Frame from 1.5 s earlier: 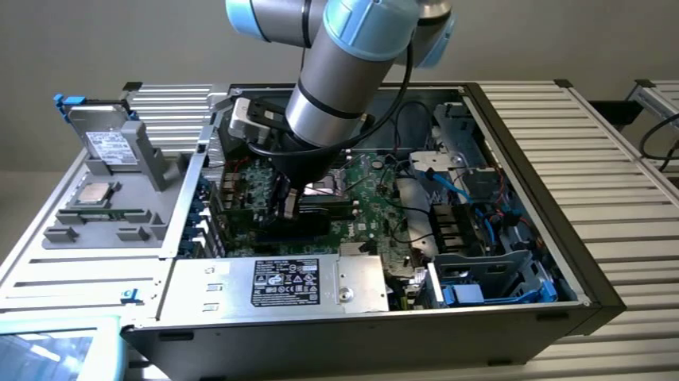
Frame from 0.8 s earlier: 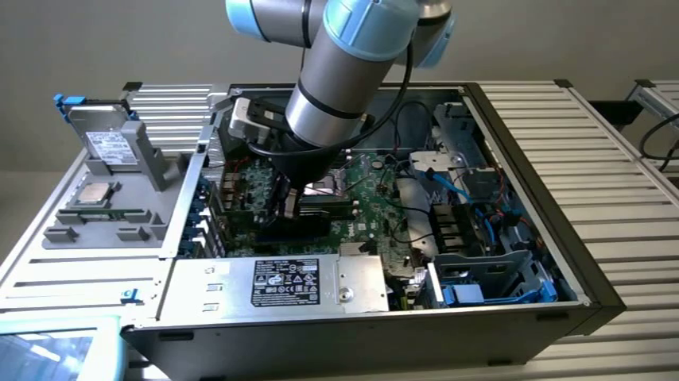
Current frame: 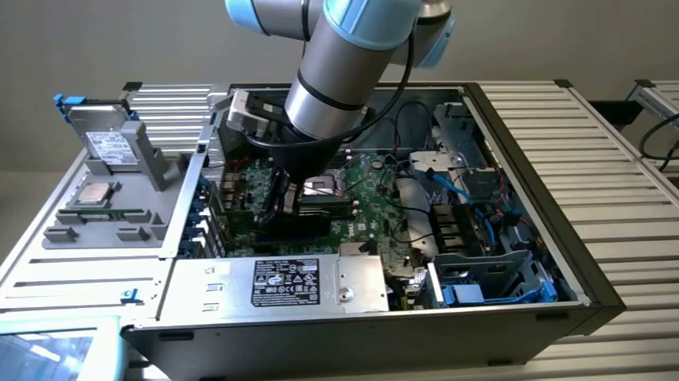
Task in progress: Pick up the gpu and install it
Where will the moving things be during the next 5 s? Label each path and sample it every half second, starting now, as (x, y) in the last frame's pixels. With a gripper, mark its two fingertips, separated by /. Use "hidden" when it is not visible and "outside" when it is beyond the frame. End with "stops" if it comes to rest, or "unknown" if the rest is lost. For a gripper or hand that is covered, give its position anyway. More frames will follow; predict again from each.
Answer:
gripper: (270, 210)/(268, 228) (270, 209)/(267, 227) (269, 204)/(267, 222) (270, 201)/(268, 219) (270, 201)/(268, 218) (270, 203)/(268, 220) (270, 202)/(267, 219) (269, 202)/(267, 219) (268, 198)/(266, 215) stops

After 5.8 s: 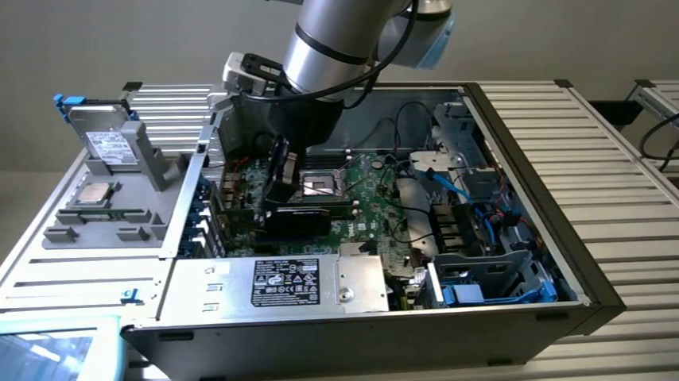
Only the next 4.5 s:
gripper: (270, 192)/(268, 208) (272, 197)/(271, 203) (278, 200)/(278, 201) (286, 201)/(285, 202) (293, 202)/(293, 203) (300, 203)/(300, 204) (302, 203)/(302, 204) (302, 199)/(302, 200) stops

